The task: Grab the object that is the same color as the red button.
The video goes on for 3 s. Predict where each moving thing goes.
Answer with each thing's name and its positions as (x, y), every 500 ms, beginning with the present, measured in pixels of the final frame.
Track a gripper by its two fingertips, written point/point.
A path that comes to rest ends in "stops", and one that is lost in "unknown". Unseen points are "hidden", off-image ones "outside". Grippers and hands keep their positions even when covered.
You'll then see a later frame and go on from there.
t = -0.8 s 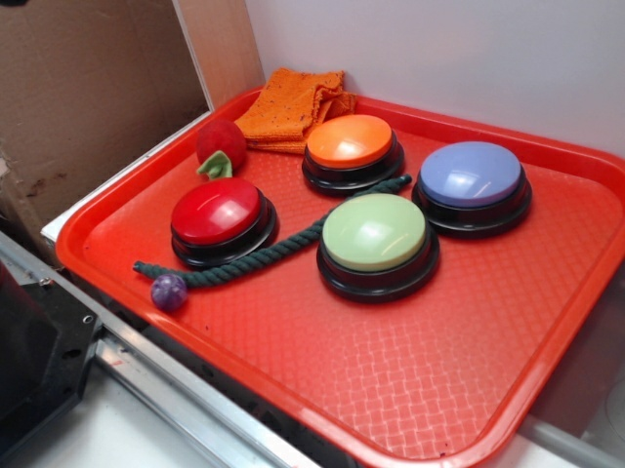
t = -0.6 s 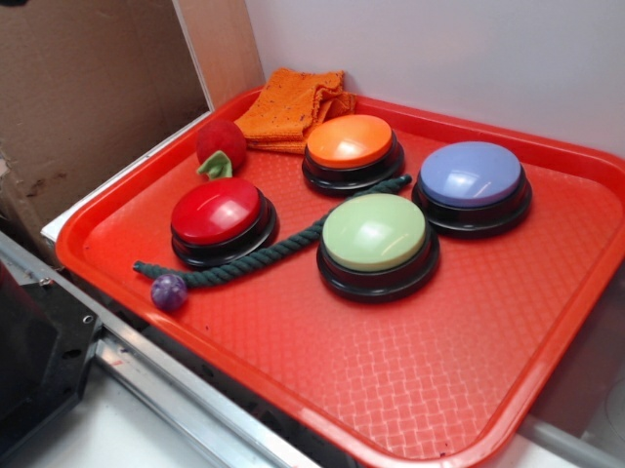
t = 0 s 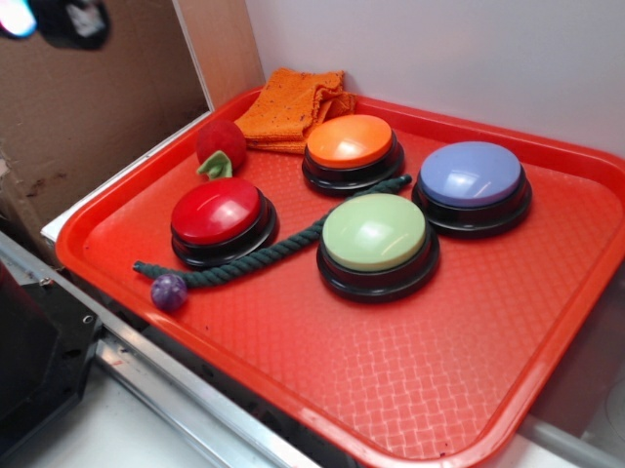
red plush fruit with green leaves: (221, 148) (221, 148) (221, 148) (220, 148) (219, 149) (211, 149) (201, 113)
robot's right gripper: (30, 31)/(90, 38) (106, 90)/(181, 88) (157, 121)/(228, 109) (184, 148)/(249, 135) (203, 159)/(264, 145) (214, 160)/(256, 151) (209, 124)/(248, 128)

